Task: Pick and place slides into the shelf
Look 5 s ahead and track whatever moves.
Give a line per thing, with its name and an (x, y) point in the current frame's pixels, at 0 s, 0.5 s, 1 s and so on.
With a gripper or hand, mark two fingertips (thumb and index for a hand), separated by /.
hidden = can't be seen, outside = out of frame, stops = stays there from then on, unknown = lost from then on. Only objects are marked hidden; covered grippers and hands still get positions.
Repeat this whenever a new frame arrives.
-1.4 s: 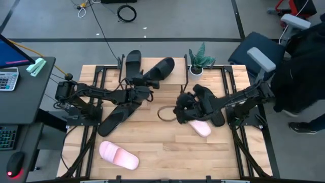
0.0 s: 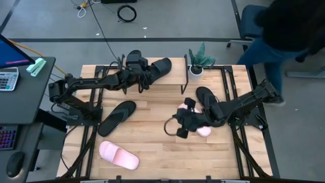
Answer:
black slide sandal: (157, 72) (159, 71) (160, 70) (160, 70) (160, 70) (160, 70) (161, 69) stops
hand on the right: outside outside (255, 21)/(259, 25) (272, 21)/(271, 25) outside outside outside outside outside (270, 10)/(268, 13) (265, 14)/(264, 17)
robot's left gripper: (155, 66)/(155, 71) (159, 66)/(159, 70) (159, 61)/(159, 66) (165, 61)/(167, 64) (163, 67)/(165, 68) (164, 72)/(167, 72) (163, 67)/(165, 67) (164, 66)/(166, 67) (164, 64)/(166, 64) (159, 70)/(160, 71) (145, 61)/(146, 62)
robot's right gripper: (172, 117)/(172, 116) (174, 120)/(175, 120) (175, 120)/(175, 120) (177, 120)/(177, 120) (183, 125)/(183, 124) (184, 128)/(184, 127) (184, 128)/(184, 127) (184, 128)/(185, 127) (185, 127)/(185, 127) (184, 123)/(185, 122) (175, 96)/(176, 95)

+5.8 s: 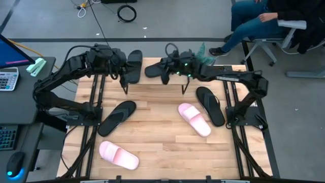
black slide sandal: (163, 67) (163, 67) (163, 67) (164, 69) (165, 74) (166, 76) (168, 76) (169, 75) (169, 75) (168, 75) (164, 74)
black slide sandal: (134, 67) (134, 67) (134, 67) (135, 68) (136, 73) (137, 76) stops
wooden shelf with black frame: (155, 73) (155, 73) (155, 73) (155, 74) (157, 78) stops
robot's right gripper: (155, 65)/(155, 64) (145, 61)/(145, 60) (146, 62)/(146, 62) (150, 72)/(150, 72) (153, 82)/(153, 82) (163, 84)/(163, 84) (170, 76)/(170, 76) (172, 72)/(172, 72) (178, 75)/(178, 75) (180, 72)/(180, 72) (172, 70)/(172, 70)

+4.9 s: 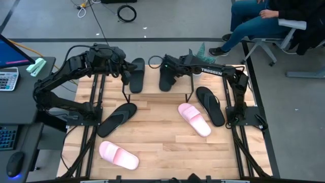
black slide sandal: (167, 74) (153, 75) (153, 76) (150, 76) stops
robot's left gripper: (137, 66)/(137, 67) (137, 66)/(137, 67) (137, 66)/(137, 66) (138, 64)/(138, 64) (138, 64)/(139, 64) (135, 97)/(136, 98) (124, 120)/(124, 120) (127, 158)/(127, 158) (112, 161)/(113, 161) (117, 156)/(119, 159) (112, 156)/(116, 159)
robot's right gripper: (176, 71)/(176, 71) (161, 71)/(161, 71) (162, 73)/(162, 73) (157, 77)/(157, 77) (157, 79)/(157, 79) (171, 102)/(171, 102) (177, 130)/(177, 130) (170, 124)/(170, 124) (165, 119)/(165, 119) (164, 114)/(164, 114) (164, 114)/(164, 114)

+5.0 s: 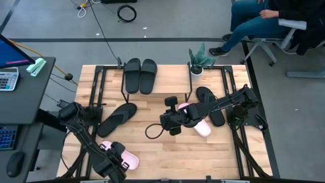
pink slide sandal: (119, 156) (117, 154) (116, 154) (121, 154) (140, 135) (165, 102) (170, 82) (169, 78) (168, 78) (166, 77) (165, 75)
robot's left gripper: (112, 156)/(116, 159) (108, 153)/(112, 156) (106, 151)/(107, 151) (111, 152)/(111, 152) (138, 122)/(138, 122) (160, 87)/(160, 88) (168, 70)/(168, 70) (165, 68)/(165, 68) (162, 69)/(162, 69) (161, 68)/(161, 68) (159, 67)/(159, 67)
robot's right gripper: (164, 114)/(164, 114) (164, 114)/(164, 114) (164, 114)/(164, 114) (166, 110)/(166, 110) (178, 110)/(178, 110) (188, 109)/(188, 109) (195, 101)/(195, 101) stops

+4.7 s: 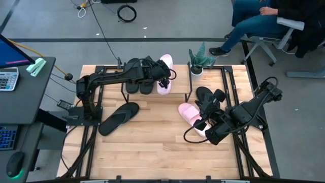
pink slide sandal: (194, 120) (194, 120) (194, 120) (194, 120) (194, 120) (194, 120) (194, 120) (194, 120) (194, 120) (191, 127) (188, 133)
robot's left gripper: (160, 67)/(160, 67) (159, 67)/(159, 67) (159, 68)/(159, 69) (158, 65)/(161, 70) (158, 63)/(161, 68) (157, 65)/(162, 71) (157, 78)/(160, 85) (157, 78)/(158, 84) (156, 76)/(158, 80) stops
robot's right gripper: (195, 101)/(196, 101) (195, 101)/(196, 101) (195, 101)/(196, 101) (195, 101)/(196, 101) (195, 101)/(196, 101) (195, 101)/(196, 101) (197, 122)/(197, 121) (202, 122)/(203, 120) (193, 116)/(193, 111) (194, 114)/(195, 109) (194, 113)/(194, 113)

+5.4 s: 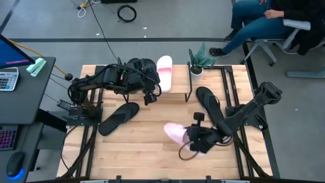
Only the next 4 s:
pink slide sandal: (185, 139) (178, 99) (183, 68) (181, 71) (180, 72) stops
robot's left gripper: (156, 77)/(157, 80) (154, 74)/(154, 74) (147, 66)/(147, 66) (146, 66)/(146, 66) (146, 66)/(146, 67) (145, 66)/(146, 67) (145, 66)/(145, 67) (144, 93)/(144, 93) (129, 120)/(129, 120)
robot's right gripper: (184, 128)/(184, 128) (182, 87)/(183, 86) (188, 62)/(189, 62) (186, 64)/(187, 63) (184, 67)/(184, 66) (182, 70)/(184, 67) (184, 69)/(187, 66) (187, 105)/(187, 103) (190, 126)/(191, 124)

